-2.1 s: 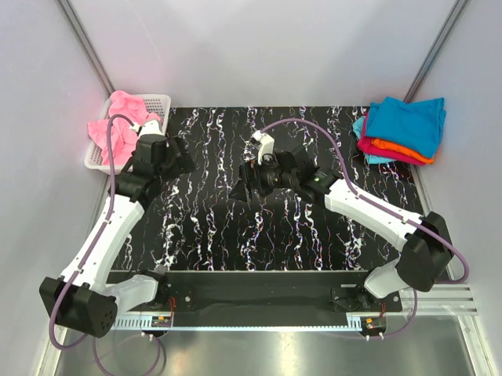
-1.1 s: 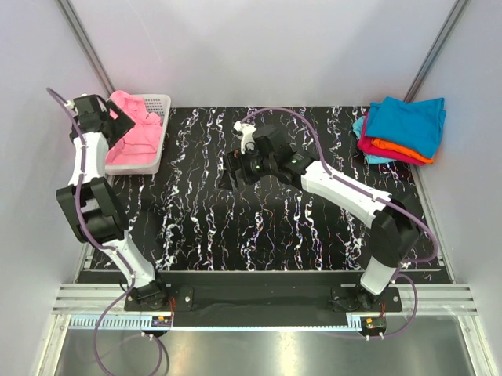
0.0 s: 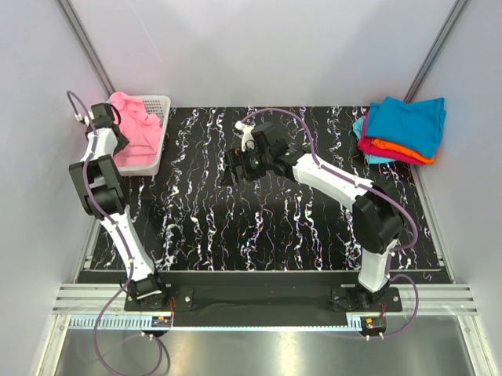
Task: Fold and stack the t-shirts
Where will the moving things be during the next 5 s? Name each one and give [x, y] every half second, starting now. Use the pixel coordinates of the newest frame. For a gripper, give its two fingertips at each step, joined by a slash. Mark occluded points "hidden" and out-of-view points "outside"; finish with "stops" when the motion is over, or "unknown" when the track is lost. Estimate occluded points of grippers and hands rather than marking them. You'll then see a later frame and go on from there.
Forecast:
pink t-shirt: [128, 132] [128, 132] [128, 132] [128, 132] [128, 132] [128, 132] [131, 132] [134, 129] [163, 127] [241, 148] [277, 184]
robot's left gripper: [114, 155]/[121, 149] [125, 149]/[125, 149] [112, 147]/[126, 141] [89, 151]/[103, 145] [89, 151]/[103, 144] [90, 149]/[104, 143] [110, 151]/[121, 146] [120, 146]/[120, 146] [185, 83]/[185, 83] [256, 94]/[256, 94] [244, 97]/[264, 108]
robot's right gripper: [222, 184]/[240, 178] [223, 184]/[240, 178] [223, 183]/[241, 177] [224, 183]/[241, 177] [221, 179]/[239, 174] [221, 181]/[238, 176] [221, 181]/[237, 177] [221, 180]/[239, 176] [267, 161]/[291, 164] [302, 152]/[327, 162] [302, 153]/[327, 162]

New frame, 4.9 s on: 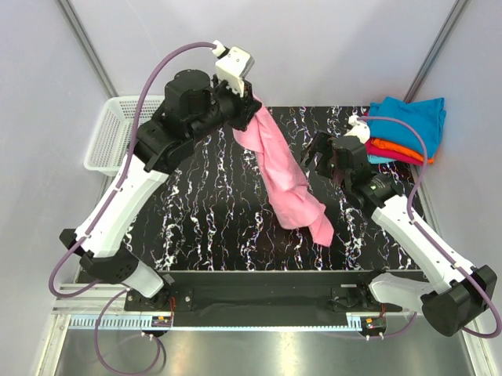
pink t-shirt: [284, 172] [264, 205] [264, 205] [264, 205] [264, 205] [275, 206] [284, 209] [282, 208] [279, 206] [245, 192] [260, 159]
robot's left gripper: [256, 100]/[261, 103] [204, 121]/[237, 125] [223, 196]/[250, 198] [225, 219]/[250, 217] [227, 218]/[252, 215] [239, 217]/[264, 217] [272, 231]/[293, 237] [281, 232]/[293, 235] [267, 215]/[267, 215] [187, 152]/[187, 152] [141, 140]/[141, 140]
robot's right gripper: [303, 153]/[328, 162] [290, 161]/[315, 167] [297, 207]/[308, 210] [290, 229]/[303, 234] [287, 224]/[291, 226] [300, 193]/[300, 193] [301, 206]/[301, 206] [301, 206]/[301, 206] [303, 203]/[303, 203] [337, 161]/[337, 161] [390, 141]/[390, 141]

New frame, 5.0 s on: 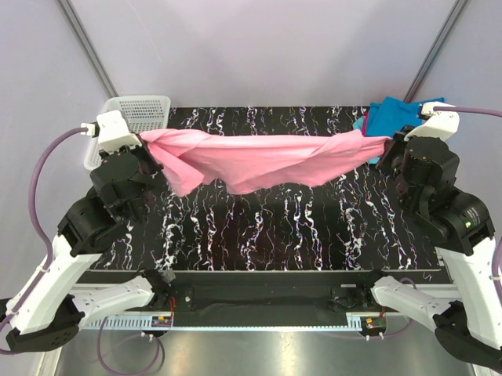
pink t-shirt: [260, 159] [263, 160] [265, 159] [263, 155] [257, 202] [257, 207] [257, 207] [257, 207] [259, 206] [270, 203] [290, 196]
robot's left gripper: [141, 140]/[141, 140] [167, 145]/[167, 145] [183, 127]/[183, 127] [196, 97]/[196, 97] [181, 163]/[203, 155] [186, 180]/[209, 173] [189, 183]/[212, 176] [189, 183]/[211, 177] [188, 183]/[211, 177] [188, 183]/[211, 177] [191, 186]/[214, 180]
robot's right gripper: [390, 141]/[390, 141] [400, 145]/[400, 145] [374, 132]/[374, 132] [366, 104]/[366, 104] [355, 154]/[384, 162] [317, 165]/[340, 171] [275, 159]/[296, 161] [272, 168]/[291, 169] [281, 171]/[281, 171] [313, 152]/[313, 152] [326, 160]/[349, 166]

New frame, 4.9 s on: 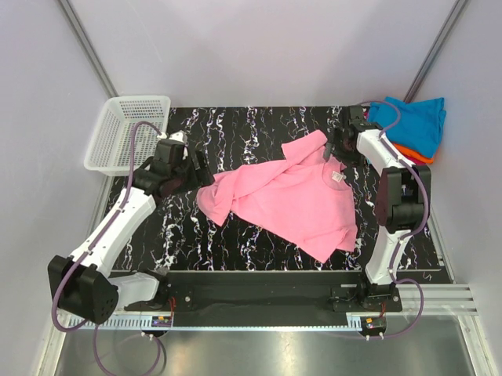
robot's left gripper: [191, 186]/[214, 179] [194, 186]/[217, 180] [199, 184]/[221, 178] [199, 184]/[222, 178] [200, 182]/[222, 177] [199, 182]/[222, 177] [198, 181]/[221, 175] [199, 182]/[222, 177] [211, 218]/[224, 216] [215, 228]/[229, 224] [227, 211]/[227, 211]
robot's right gripper: [328, 161]/[349, 166] [320, 127]/[329, 129] [313, 130]/[323, 132] [314, 131]/[324, 132] [318, 130]/[318, 130] [311, 129]/[323, 131] [314, 135]/[321, 137] [319, 138]/[319, 138] [319, 116]/[319, 116] [309, 119]/[309, 119] [316, 96]/[316, 96]

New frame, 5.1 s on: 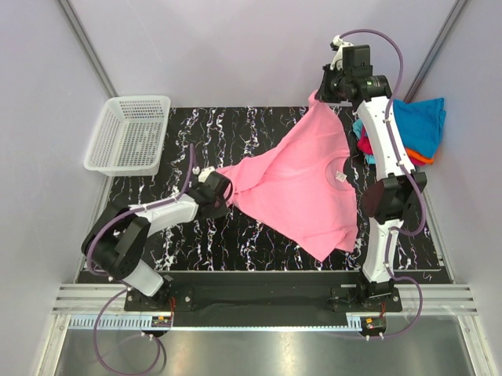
pink t-shirt: [296, 186] [296, 187] [292, 186] [291, 188] [290, 191] [290, 191] [290, 191] [290, 191] [291, 191] [291, 188] [289, 177]
robot's left gripper: [222, 211]/[222, 211] [209, 185]/[209, 185] [182, 184]/[205, 175] [196, 202]/[203, 199] [198, 219]/[211, 214] [198, 221]/[209, 217] [201, 214]/[208, 211] [197, 216]/[208, 212] [202, 215]/[202, 215] [189, 180]/[189, 180] [131, 147]/[131, 147]
robot's right gripper: [317, 97]/[317, 97] [324, 99]/[324, 99] [326, 100]/[326, 100] [324, 113]/[324, 113] [320, 119]/[320, 119] [320, 121]/[320, 121] [320, 121]/[320, 121] [320, 121]/[320, 121] [320, 121]/[320, 121] [340, 119]/[340, 119] [403, 96]/[403, 96]

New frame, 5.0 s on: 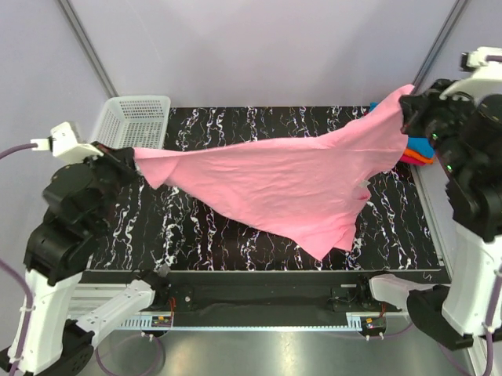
pink t-shirt: [289, 177] [279, 188] [295, 196] [266, 183] [293, 121] [286, 180] [258, 199] [256, 172] stops
robot's left gripper: [131, 147]/[131, 147] [101, 137]/[101, 137] [137, 116]/[137, 116] [161, 112]/[161, 112] [135, 112]/[135, 112] [110, 115]/[110, 115] [169, 121]/[169, 121] [180, 119]/[180, 119] stops
robot's right gripper: [404, 96]/[404, 96] [459, 96]/[459, 96] [421, 80]/[421, 80] [362, 79]/[362, 79] [430, 84]/[430, 84] [444, 101]/[444, 101] [341, 96]/[341, 96] [328, 109]/[328, 109] [322, 115]/[322, 115] [316, 148]/[316, 148] [309, 168]/[322, 169]

